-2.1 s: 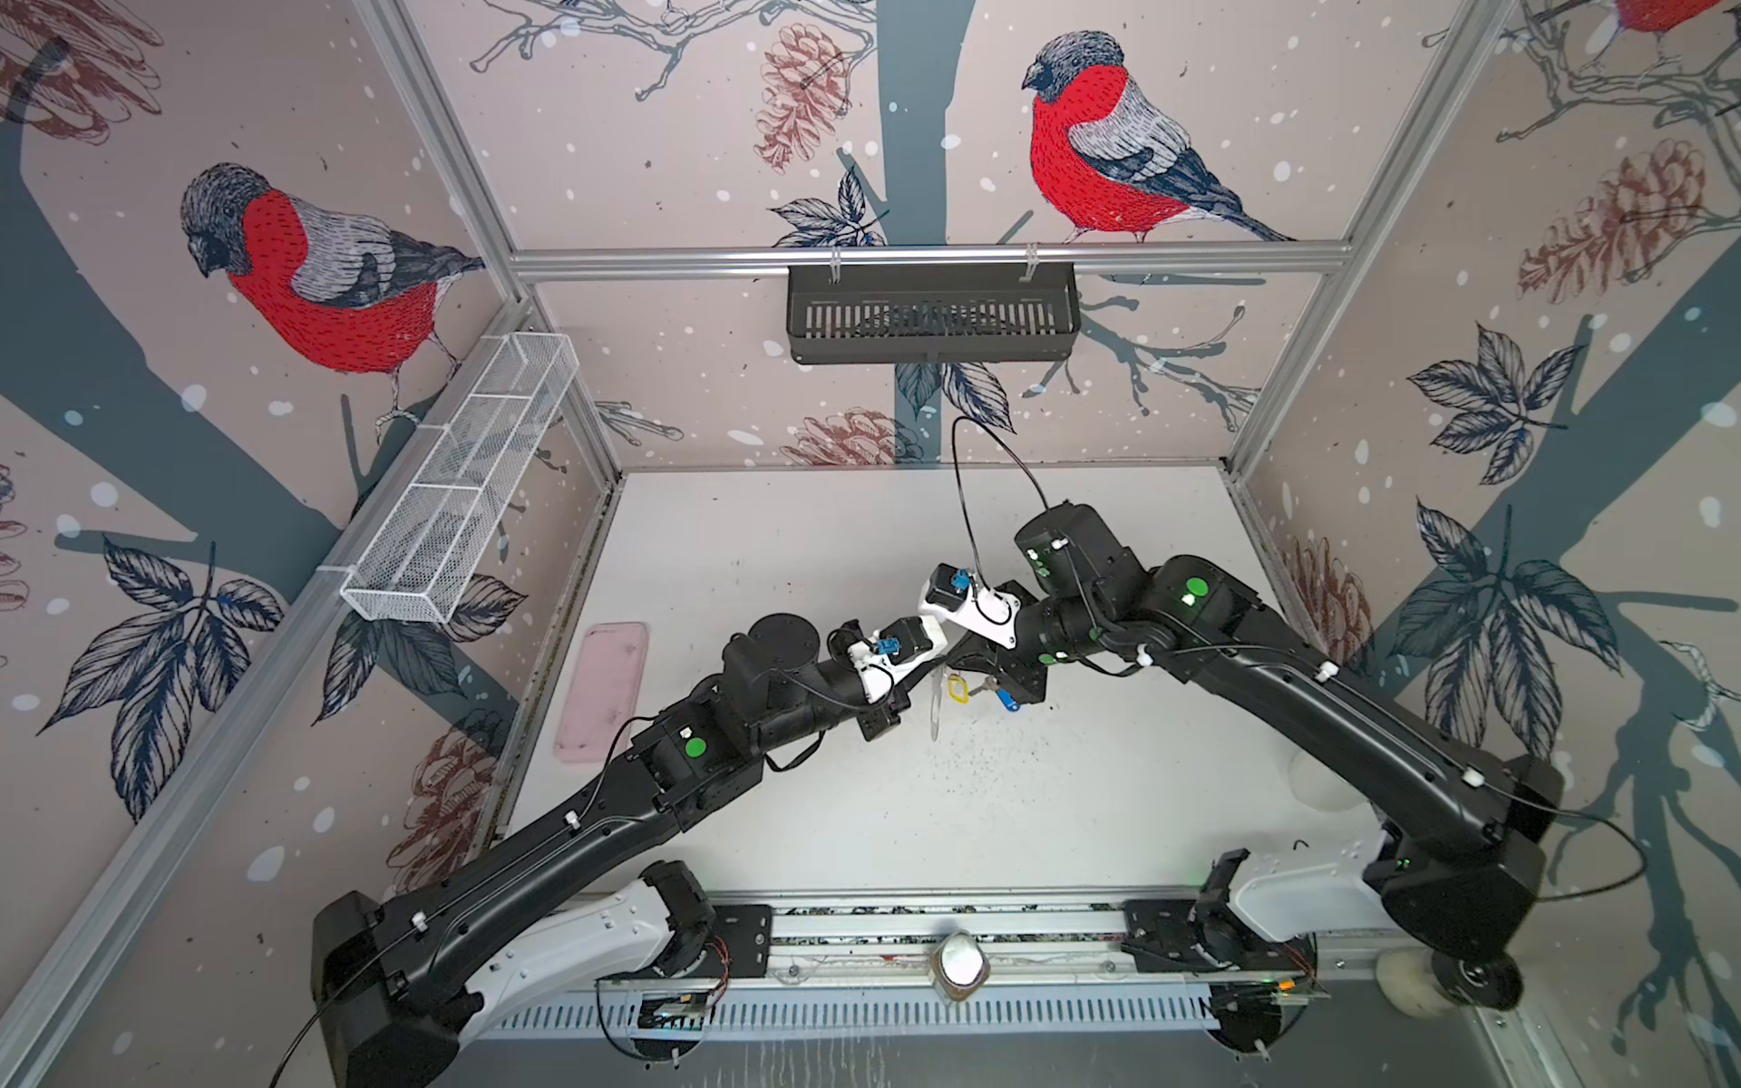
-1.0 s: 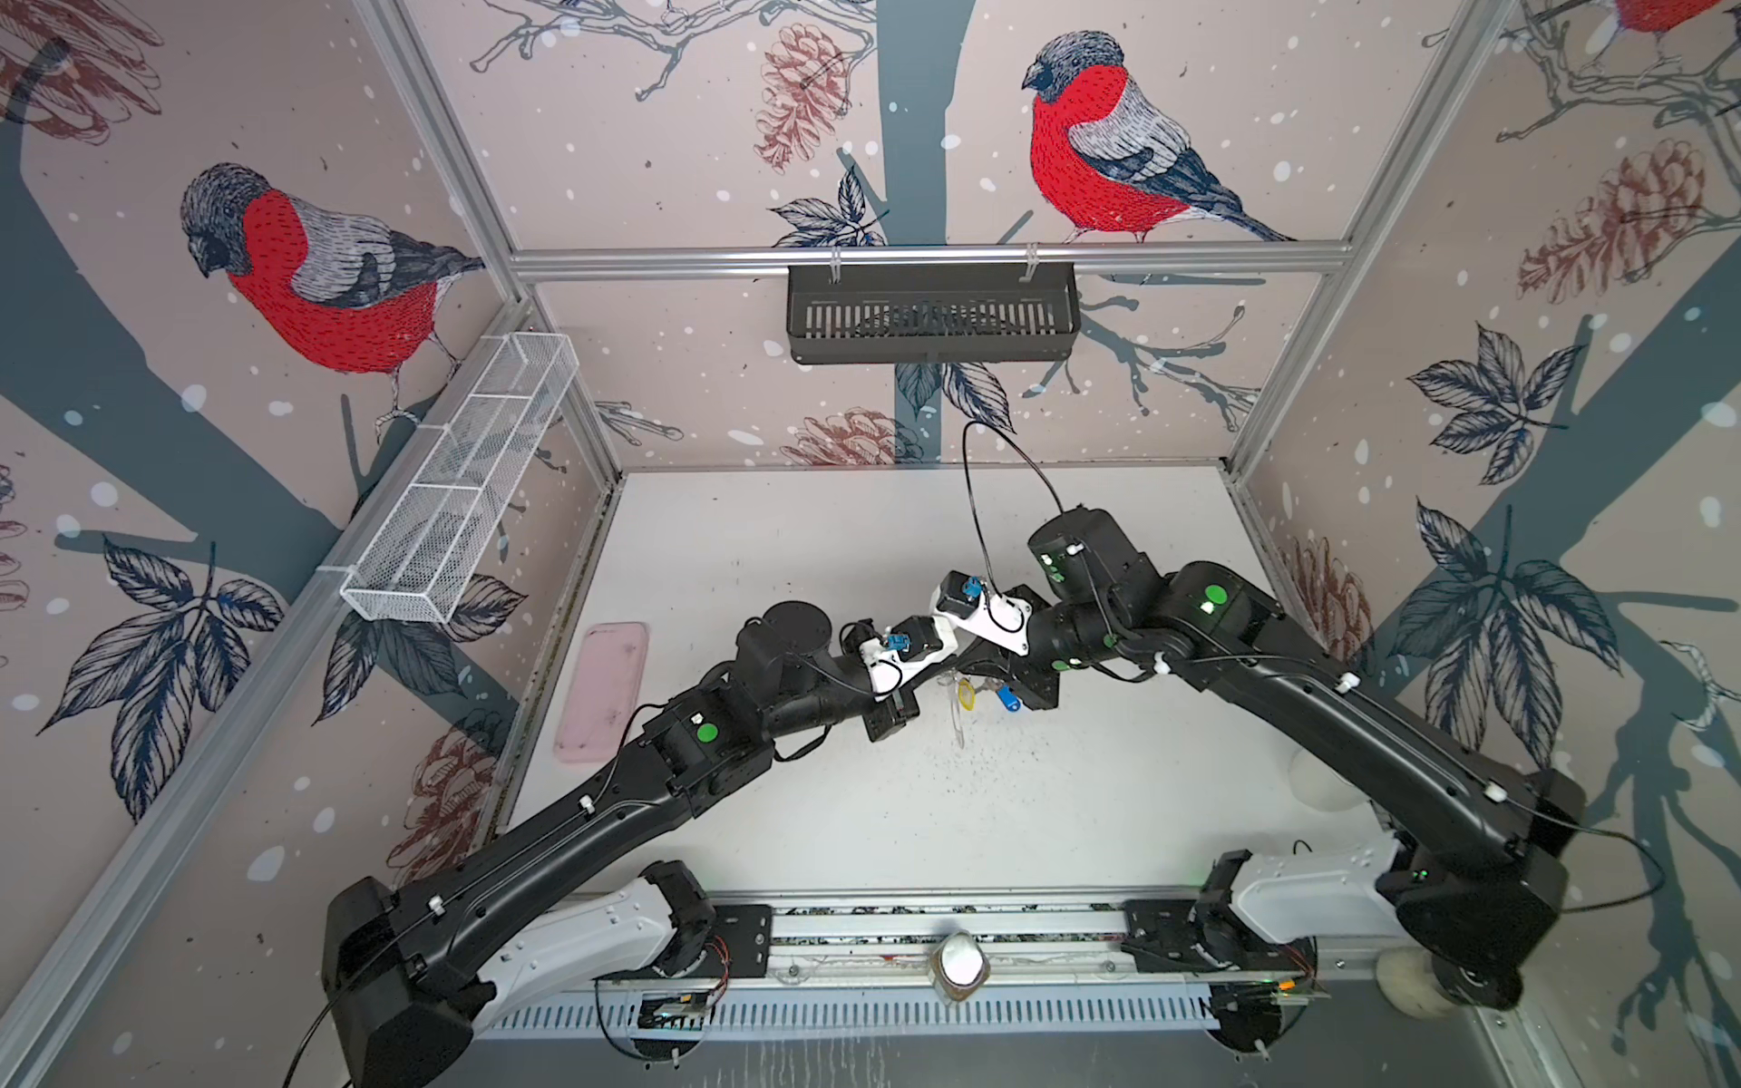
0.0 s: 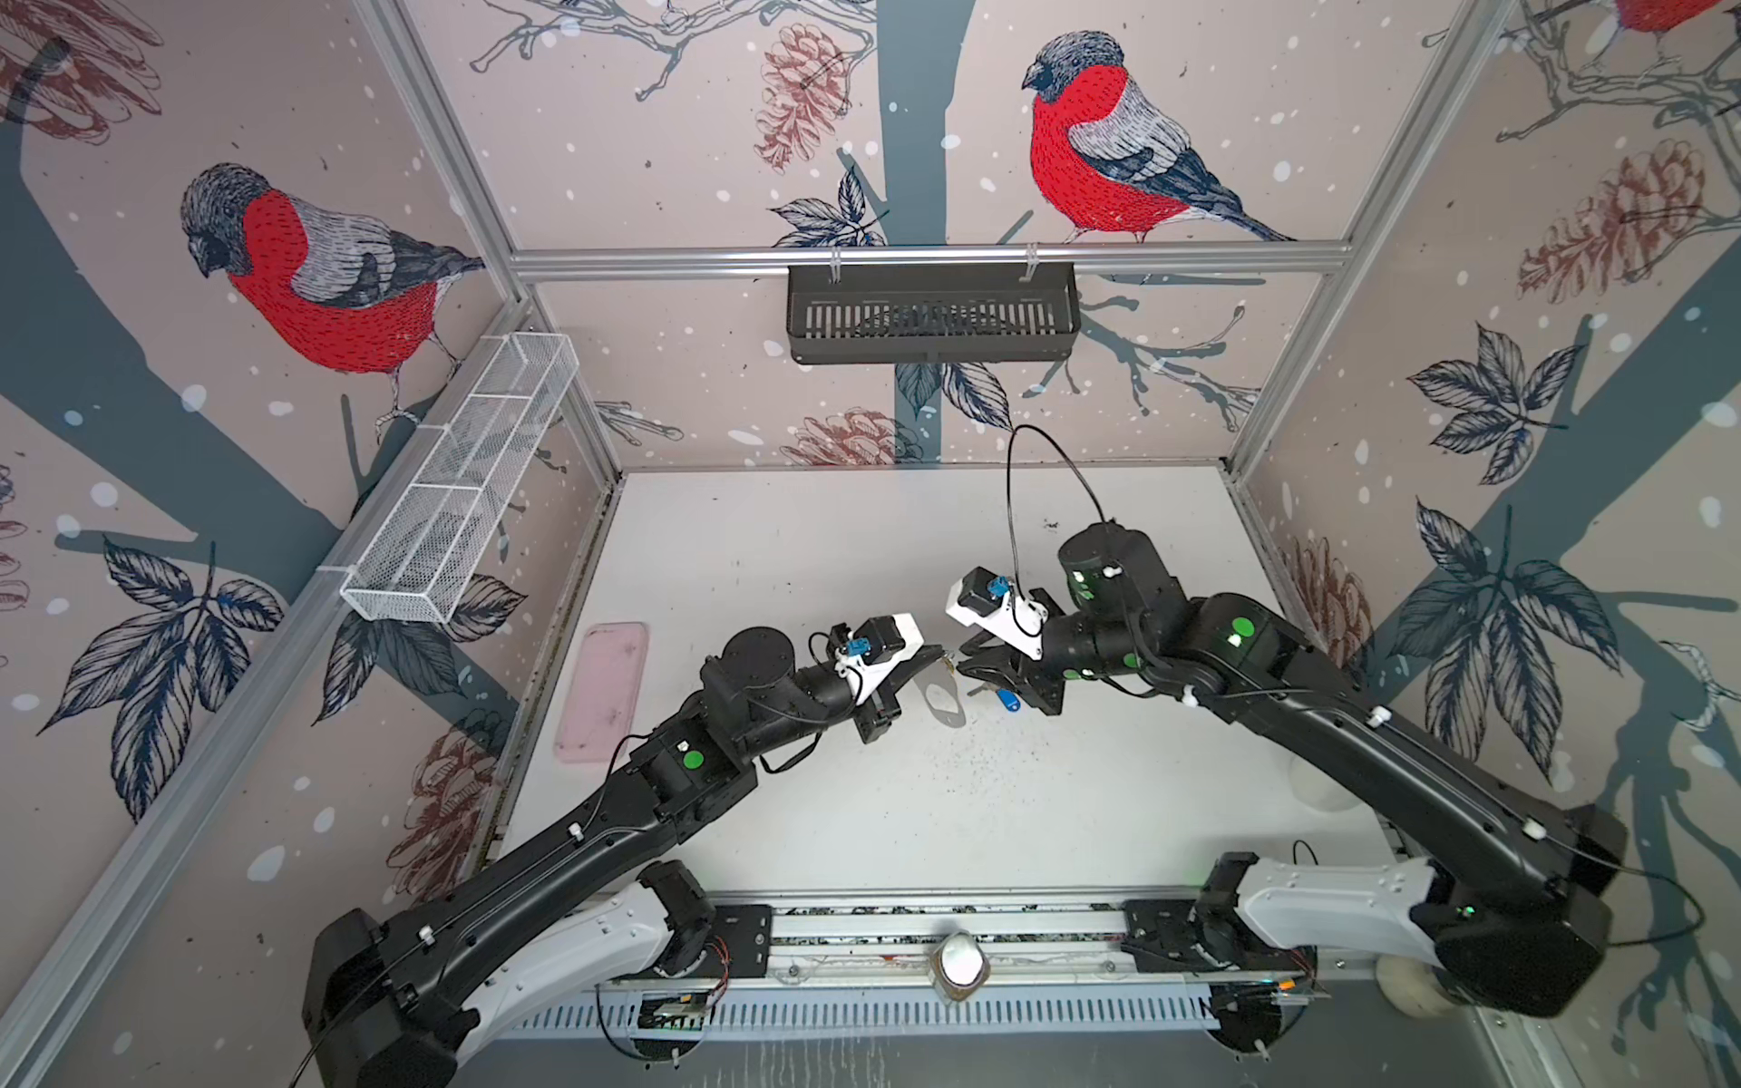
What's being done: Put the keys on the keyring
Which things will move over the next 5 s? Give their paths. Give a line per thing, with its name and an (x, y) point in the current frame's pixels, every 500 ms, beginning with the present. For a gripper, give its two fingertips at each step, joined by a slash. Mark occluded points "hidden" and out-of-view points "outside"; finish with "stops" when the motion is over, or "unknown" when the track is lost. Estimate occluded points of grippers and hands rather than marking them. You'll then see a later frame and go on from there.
flat metal keyring plate: (941, 694) (941, 685) (937, 686) (917, 694) (927, 694) (937, 694) (941, 694) (944, 694) (946, 692) (942, 687) (926, 659)
key with yellow tag: (963, 666) (952, 652) (949, 648) (950, 653) (952, 662) (954, 670) (959, 674) (964, 676) (967, 676) (959, 668) (936, 638)
robot's left gripper: (941, 650)/(941, 650) (940, 633)/(940, 634) (938, 629)/(939, 629) (939, 629)/(939, 629) (938, 632)/(938, 633) (939, 638)/(939, 639) (947, 648)/(947, 648) (950, 649)/(951, 649) (952, 647)/(952, 648) (932, 635)/(939, 649) (903, 610)/(915, 626)
robot's right gripper: (960, 671)/(964, 654) (952, 663)/(959, 645) (944, 660)/(948, 649) (936, 666)/(937, 663) (942, 679)/(949, 654) (964, 654)/(971, 634) (951, 659)/(954, 647) (950, 656)/(951, 651) (953, 653)/(953, 651) (947, 647)/(947, 646) (932, 615)/(932, 614)

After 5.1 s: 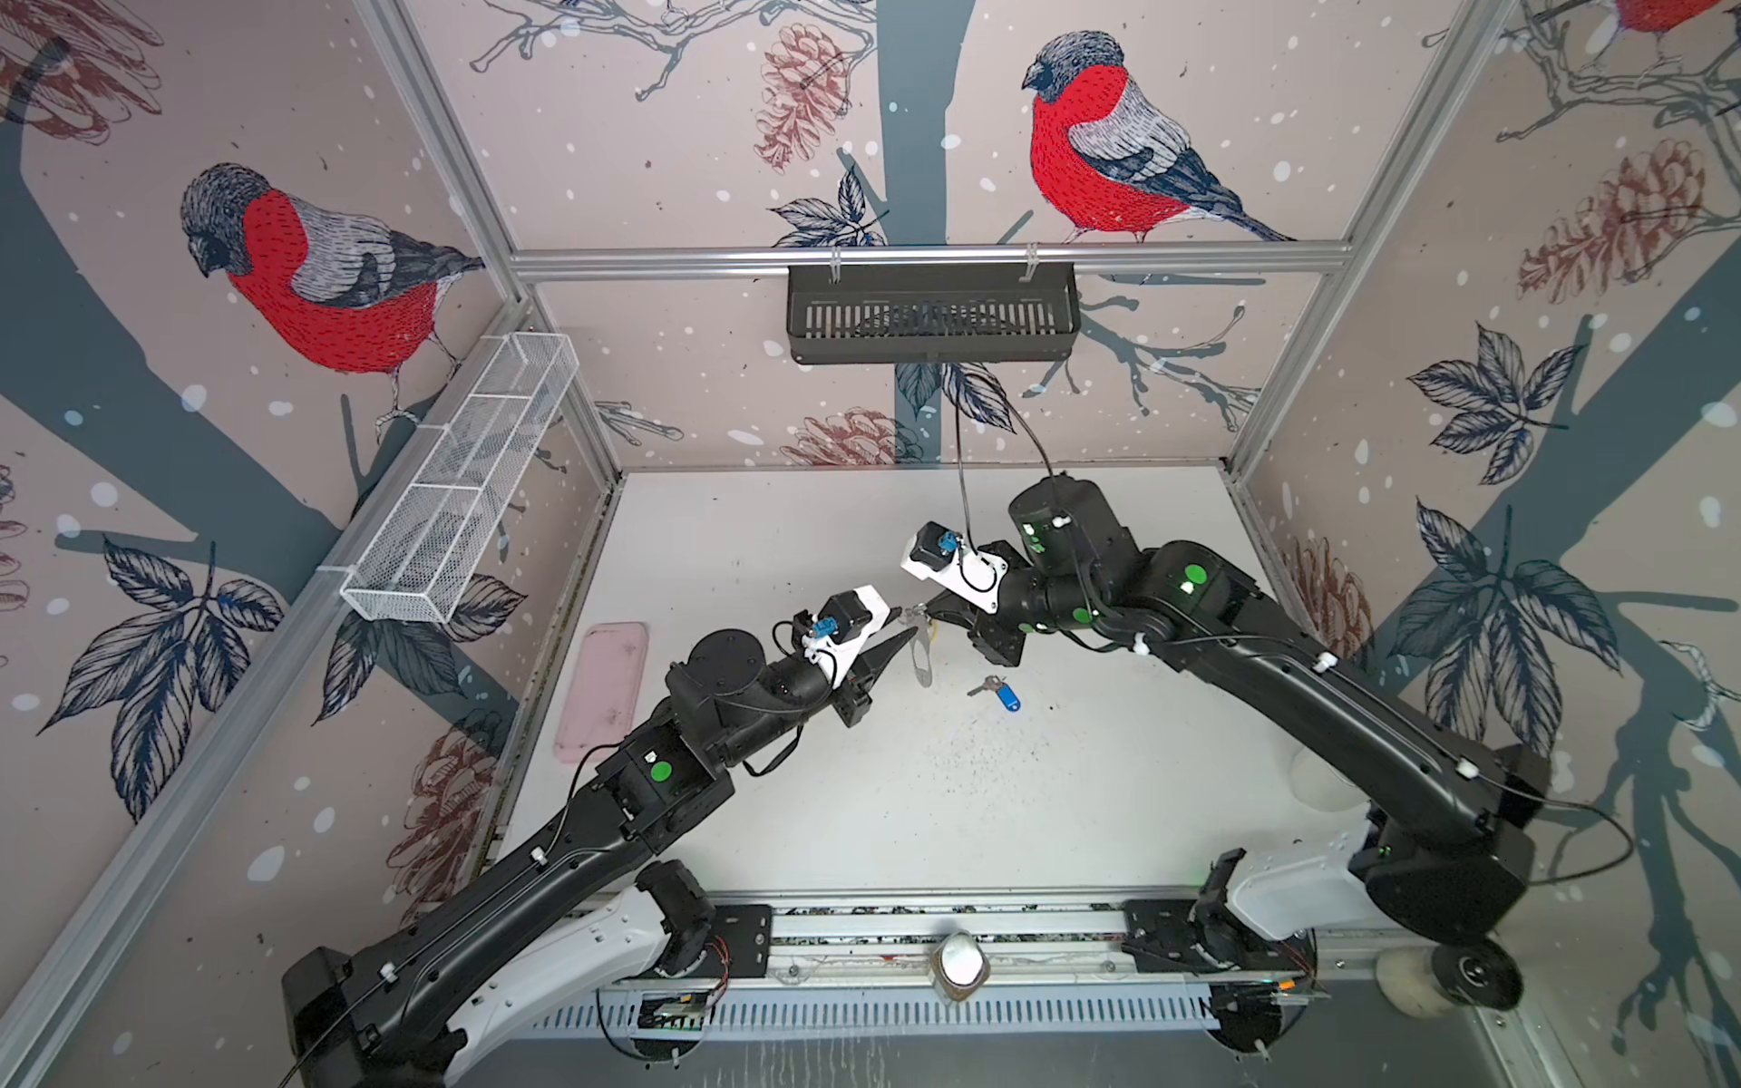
flat metal keyring plate: (922, 653) (922, 670) (925, 673) (929, 673) (935, 682) (931, 687) (932, 683) (932, 680) (924, 676) (911, 676) (936, 685)
key with yellow tag: (930, 631) (935, 650) (940, 653) (945, 654) (950, 660) (952, 665) (951, 657) (950, 649) (945, 651) stops
robot's left gripper: (902, 612)/(915, 628) (910, 607)/(926, 629) (925, 617)/(934, 633) (936, 632)/(938, 635) stops
robot's right gripper: (930, 613)/(930, 612) (934, 632)/(934, 630) (935, 636)/(936, 635) (938, 639)/(938, 638) (942, 649)/(942, 647) (945, 651)/(947, 643) (962, 656)/(977, 631) (945, 643)/(956, 625) (935, 655)/(938, 649) (926, 667)/(930, 657) (945, 673)/(958, 642)

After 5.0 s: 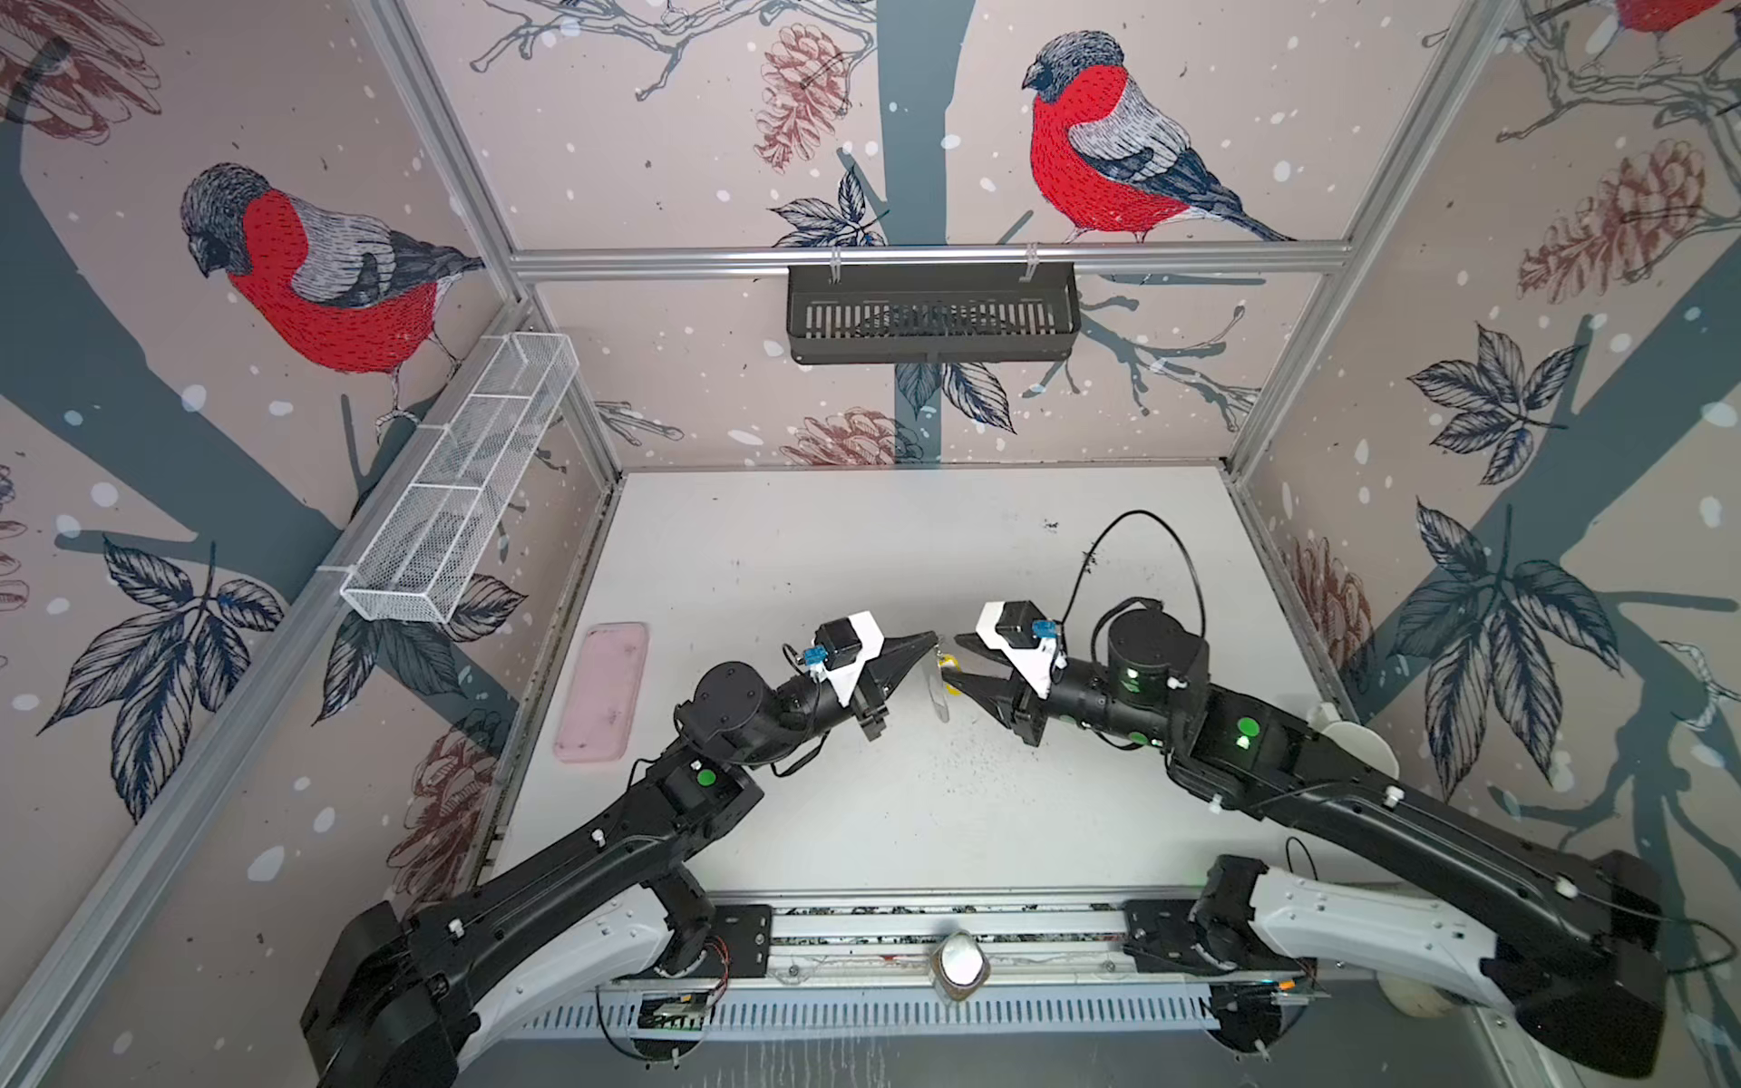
robot's left gripper: (934, 635)/(934, 636) (941, 647)/(941, 648) (944, 654)/(945, 654) (945, 653)/(945, 654) (945, 669)/(945, 670) (938, 658)/(942, 671) (884, 617)/(899, 640) (900, 618)/(910, 633) (909, 628)/(916, 639) (926, 633)/(930, 640) (926, 636)/(931, 645)
robot's right gripper: (945, 673)/(958, 642) (951, 651)/(957, 637) (944, 658)/(946, 652) (948, 652)/(948, 652) (944, 673)/(945, 671) (947, 674)/(948, 672) (930, 623)/(931, 622) (919, 643)/(920, 641) (920, 652)/(920, 650) (930, 653)/(930, 651) (934, 654)/(934, 652)

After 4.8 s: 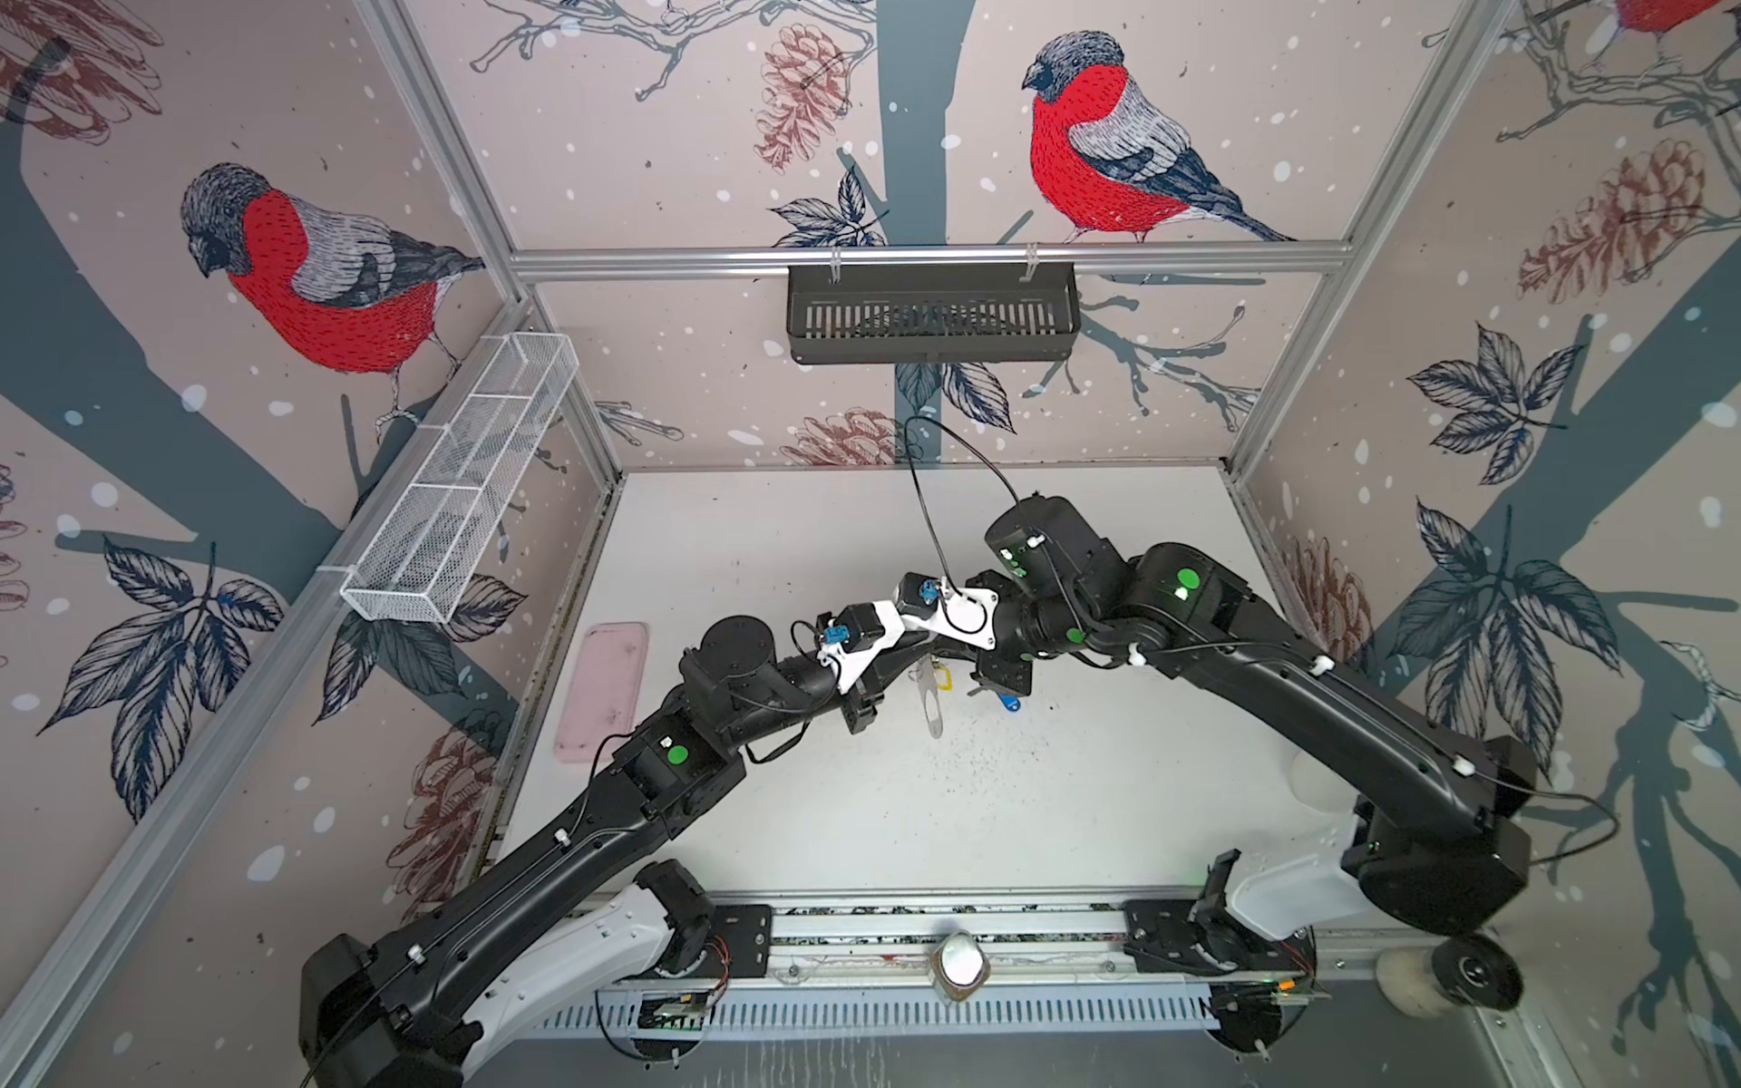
flat metal keyring plate: (930, 702) (930, 694) (936, 694) (939, 699) (934, 697) (915, 706) (894, 717) (881, 725) (901, 721) stops
robot's left gripper: (928, 635)/(932, 643) (928, 639)/(931, 644) (932, 644)/(933, 646) (933, 648)/(933, 649) (924, 646)/(924, 647) (918, 652)/(919, 652) (919, 660)/(920, 660) stops
robot's right gripper: (934, 654)/(934, 652) (935, 654)/(935, 653) (939, 655)/(939, 653) (940, 661)/(941, 652) (963, 675)/(973, 644) (932, 680)/(940, 659) (918, 684)/(919, 682) (911, 698)/(911, 695) (916, 721)/(922, 686) (924, 708)/(930, 682) (918, 702)/(919, 699)

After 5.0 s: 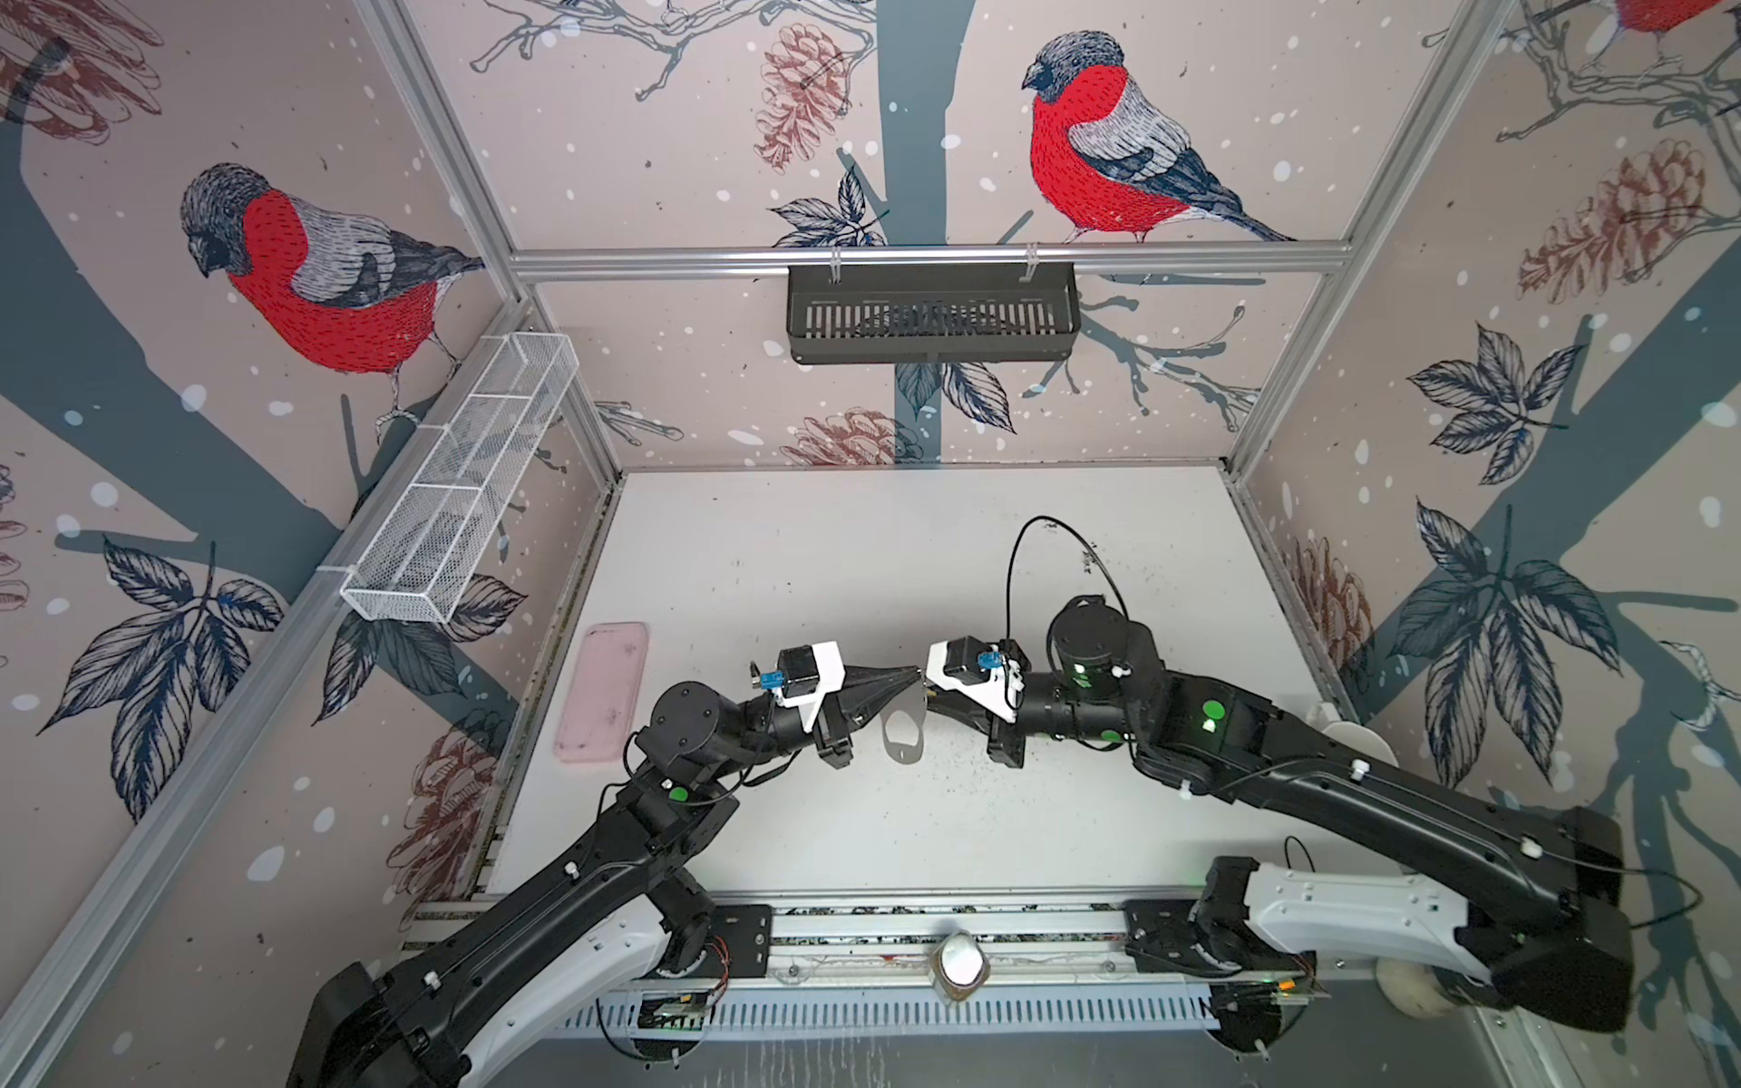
flat metal keyring plate: (903, 724) (891, 712) (928, 716) (924, 710) (918, 724) (928, 726) (930, 713) (924, 709) (921, 710) (935, 694) (929, 690)
robot's right gripper: (918, 702)/(919, 699) (911, 710)/(912, 707) (932, 695)/(932, 693) (943, 681)/(944, 678) (950, 682)/(950, 679) (952, 688)/(955, 677) (952, 691)/(958, 665) (954, 693)/(964, 655) (924, 718)/(934, 666) (909, 713)/(924, 659) (920, 677)/(929, 655)

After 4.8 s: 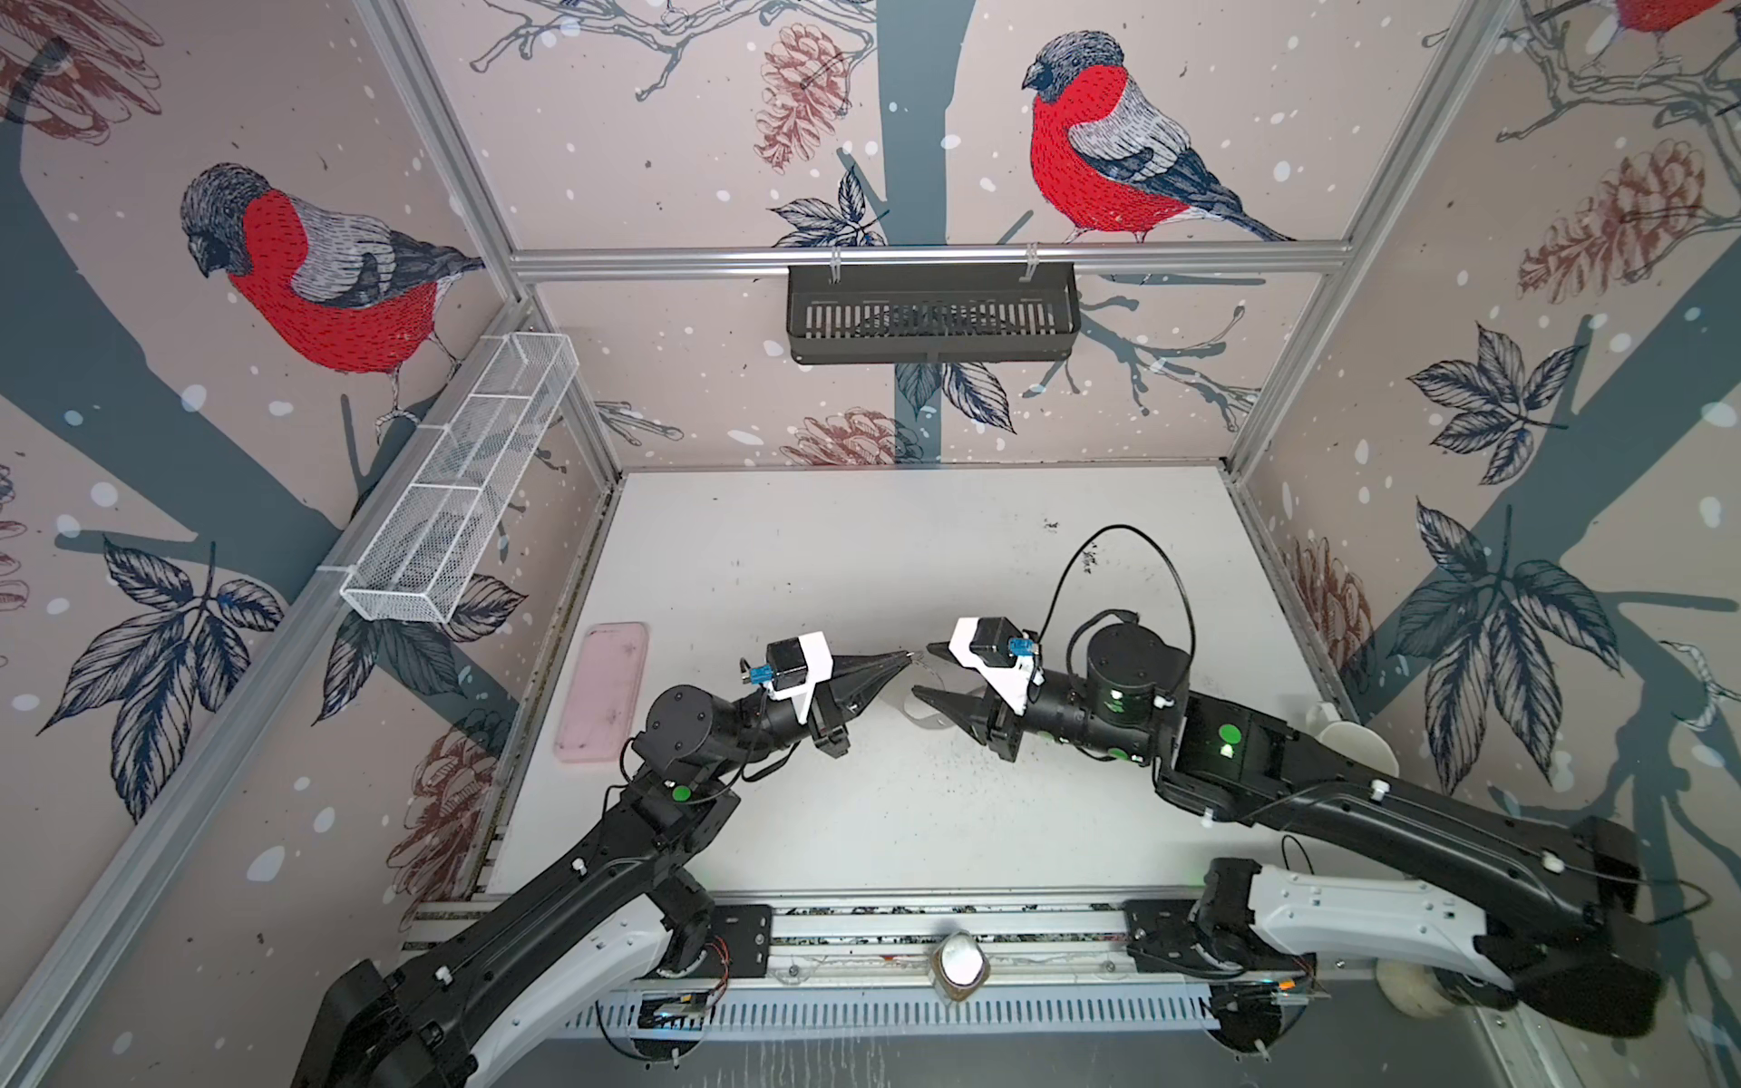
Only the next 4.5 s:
robot's right gripper: (915, 690)/(929, 652) (924, 668)/(925, 664) (944, 671)/(944, 670) (961, 665)/(962, 663) (960, 667)/(961, 666) (959, 667)/(959, 665) (959, 662)/(959, 660) (953, 648)/(953, 647) stops

